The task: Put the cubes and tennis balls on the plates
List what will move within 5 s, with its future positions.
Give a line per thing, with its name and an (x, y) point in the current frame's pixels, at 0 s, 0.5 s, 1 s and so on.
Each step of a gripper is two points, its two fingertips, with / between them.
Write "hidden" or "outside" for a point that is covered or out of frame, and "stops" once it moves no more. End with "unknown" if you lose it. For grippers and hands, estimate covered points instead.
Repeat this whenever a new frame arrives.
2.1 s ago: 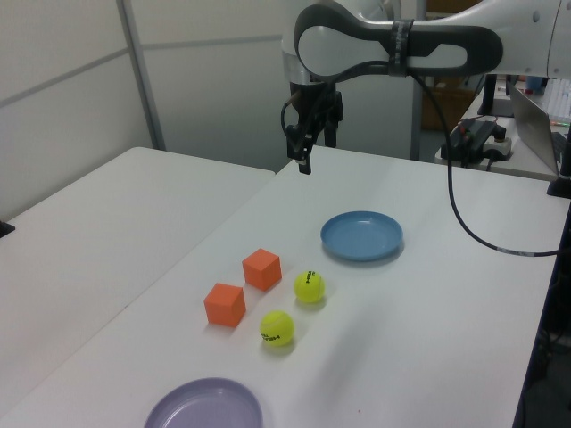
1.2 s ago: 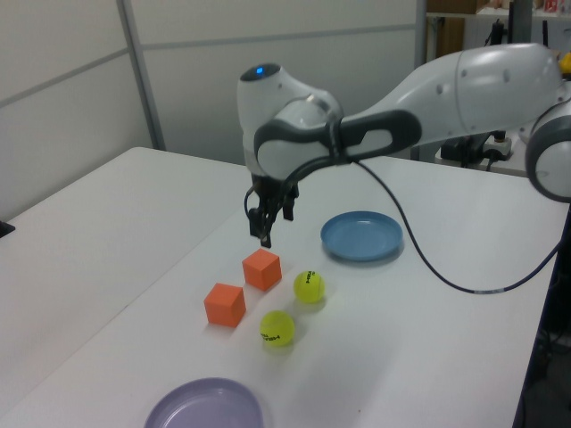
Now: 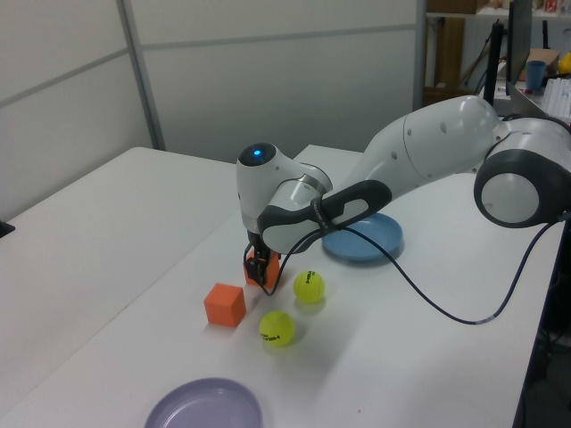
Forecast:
orange cube: (261, 269) (289, 237) (337, 216) (345, 229) (344, 229) (344, 229) (344, 229) hidden (344, 229) stops
orange cube: (225, 305) (225, 305) (225, 305) (225, 305) (225, 305) (225, 305) (225, 305) (221, 312) (261, 256) (355, 216) (368, 217)
gripper: (278, 258)/(263, 282) (290, 229)/(277, 247) (363, 206)/(350, 224) (356, 219)/(342, 240) (347, 188)/(330, 213) (280, 233)/(263, 261) (239, 269)/(224, 301) (231, 297)/(219, 326) (249, 250)/(237, 271) (367, 204)/(359, 226) (372, 213)/(365, 233)

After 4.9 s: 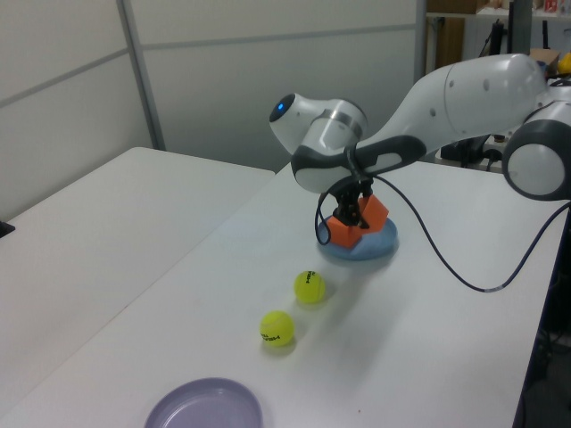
orange cube: (368, 214) (365, 228) (367, 230) (367, 230) (367, 230) (367, 230) (367, 230) (367, 230) hidden hidden (367, 230)
yellow tennis ball: (309, 286) (309, 286) (309, 286) (309, 286) (309, 286) (306, 285) (281, 289) (227, 336) (217, 396) (214, 400) (210, 403)
gripper: (376, 205)/(368, 226) (371, 218)/(364, 239) (356, 201)/(341, 229) (306, 243)/(294, 275) (318, 266)/(310, 300) (314, 277)/(309, 304) (286, 271)/(280, 295) (229, 322)/(222, 352) (222, 362)/(213, 408) (230, 310)/(216, 354) (275, 297)/(263, 337)

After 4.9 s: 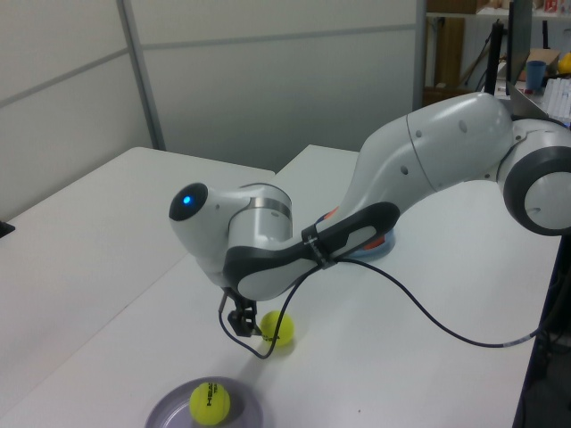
yellow tennis ball: (210, 403) (211, 401) (211, 401) (211, 401) (211, 401) (211, 401) (213, 399) (223, 392) stops
yellow tennis ball: (277, 328) (277, 331) (253, 322) (221, 334) (191, 378) (189, 410) (195, 426) (195, 426) hidden hidden hidden
gripper: (271, 293)/(258, 332) (281, 305)/(270, 344) (287, 317)/(280, 345) (224, 322)/(215, 352) (202, 361)/(195, 396) (200, 398)/outside (205, 387)/outside (238, 264)/(217, 305) (316, 165)/(291, 196) (347, 147)/(320, 172) (368, 133)/(338, 156)

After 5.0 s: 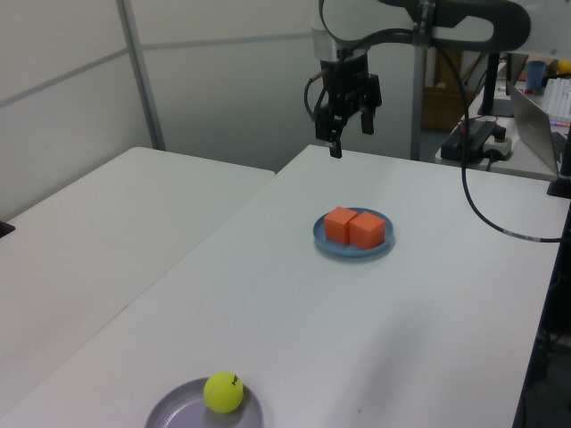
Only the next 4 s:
gripper: (368, 133)/(338, 156) (372, 127)/(341, 148) (373, 125)/(342, 146) (371, 126)/(341, 147) (373, 127)/(343, 148) (377, 124)/(348, 145) (378, 123)/(349, 144) (379, 123)/(350, 144) (382, 121)/(354, 142)

